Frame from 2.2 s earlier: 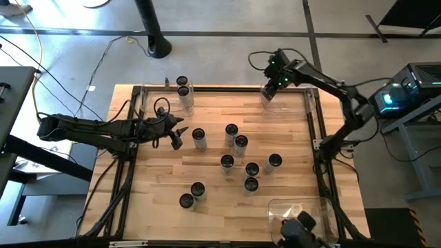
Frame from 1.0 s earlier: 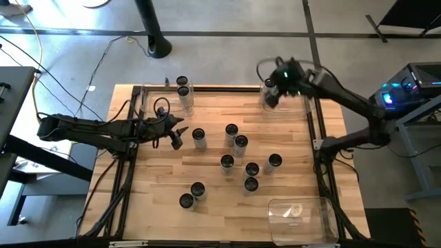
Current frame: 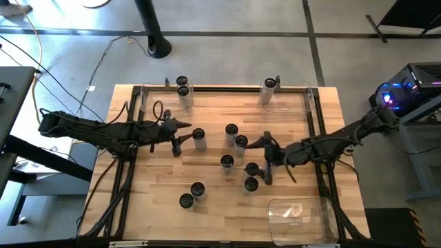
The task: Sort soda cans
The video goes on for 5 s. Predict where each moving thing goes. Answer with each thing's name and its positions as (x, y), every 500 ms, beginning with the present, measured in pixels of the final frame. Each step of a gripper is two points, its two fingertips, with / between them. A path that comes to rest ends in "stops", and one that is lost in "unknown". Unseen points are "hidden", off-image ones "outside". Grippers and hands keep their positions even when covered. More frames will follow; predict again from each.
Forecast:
robot's right gripper: (242, 169)/(243, 148) (234, 165)/(235, 145) (234, 165)/(235, 145) (233, 165)/(235, 144) (233, 159)/(236, 140) (242, 147)/(248, 129) (242, 153)/(245, 135) (242, 161)/(242, 142) (245, 169)/(243, 158) (247, 177)/(245, 167) (247, 176)/(244, 161)

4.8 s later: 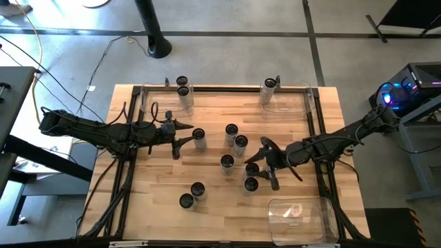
silver can with black top: (250, 173) (250, 173) (250, 173) (250, 172) (250, 170) (249, 169) (259, 149) (266, 136) (268, 136) (269, 136) (272, 132)
robot's right gripper: (246, 174)/(244, 163) (253, 177)/(251, 158) (257, 175)/(252, 157) (256, 176)/(250, 159) (252, 179)/(246, 162) (250, 172)/(247, 160) (257, 149)/(258, 138) (263, 136)/(265, 125) (267, 138)/(270, 128) (266, 138)/(271, 126) (276, 137)/(281, 124)

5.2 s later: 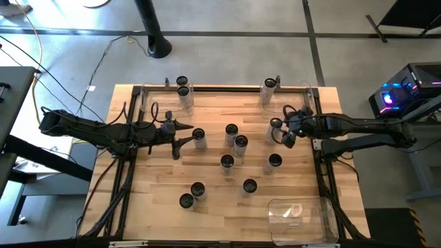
silver can with black top: (273, 130) (273, 130) (275, 133) (276, 134) (275, 133) (273, 131) (272, 131) (269, 131) (267, 127) (272, 110) (276, 99)
robot's right gripper: (280, 129)/(288, 118) (281, 128)/(290, 117) (283, 135)/(291, 123) (281, 142)/(290, 135) (273, 138)/(283, 131) (269, 132)/(280, 125) (268, 131)/(278, 123) (264, 131)/(272, 124) (261, 129)/(267, 121) (266, 107)/(274, 98) (276, 91)/(285, 85)

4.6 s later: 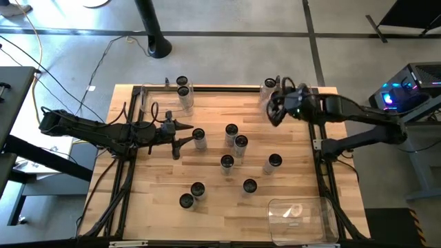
silver can with black top: (273, 106) (275, 99) (270, 101) (266, 104) stops
robot's right gripper: (269, 101)/(278, 93) (273, 91)/(282, 86) (267, 96)/(275, 92) (263, 100)/(270, 95) (261, 102)/(270, 96) (259, 100)/(268, 95) (258, 100)/(268, 95) (256, 100)/(264, 95) (261, 93)/(270, 88) (262, 119)/(269, 108) (249, 141)/(256, 127)

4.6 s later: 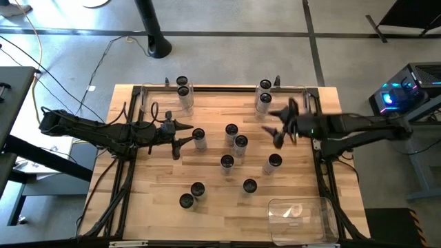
silver can with black top: (272, 164) (272, 164) (272, 164) (272, 164) (272, 164) (272, 164) (272, 163) hidden hidden hidden (276, 204)
robot's left gripper: (194, 128)/(196, 137) (194, 121)/(197, 131) (188, 114)/(191, 124) (197, 136)/(199, 145) (199, 135)/(201, 145) stops
robot's right gripper: (261, 127)/(267, 114) (248, 141)/(255, 126) (251, 141)/(257, 126) (270, 159)/(274, 145) (270, 164)/(273, 149) (270, 169)/(273, 153) (270, 167)/(273, 151) (271, 165)/(273, 155) (294, 185)/(297, 174) (290, 214)/(295, 203) (276, 208)/(281, 196)

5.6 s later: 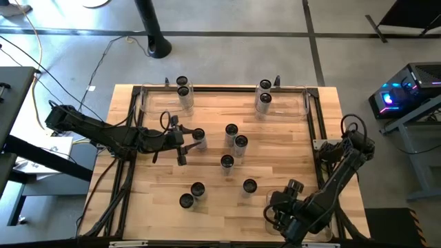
silver can with black top: (198, 192) (198, 192) (198, 192) (198, 192) (198, 192) (198, 191) (199, 190) (201, 188) (206, 185) (215, 182) (218, 178)
robot's left gripper: (199, 132)/(201, 142) (199, 132)/(201, 142) (199, 132)/(201, 142) (196, 149)/(195, 160) (186, 166)/(185, 176) (189, 172)/(189, 180) (191, 168)/(191, 177) (195, 175)/(195, 184) (195, 177)/(195, 186) (195, 177)/(195, 186) (196, 173)/(196, 182)
robot's right gripper: (273, 208)/(278, 195) (271, 205)/(278, 189) (273, 203)/(281, 185) (238, 193)/(241, 173) (207, 196)/(199, 179) (203, 198)/(194, 182) (200, 197)/(193, 180) (200, 199)/(195, 181) (200, 193)/(198, 175) (212, 194)/(213, 176) (221, 195)/(225, 179)

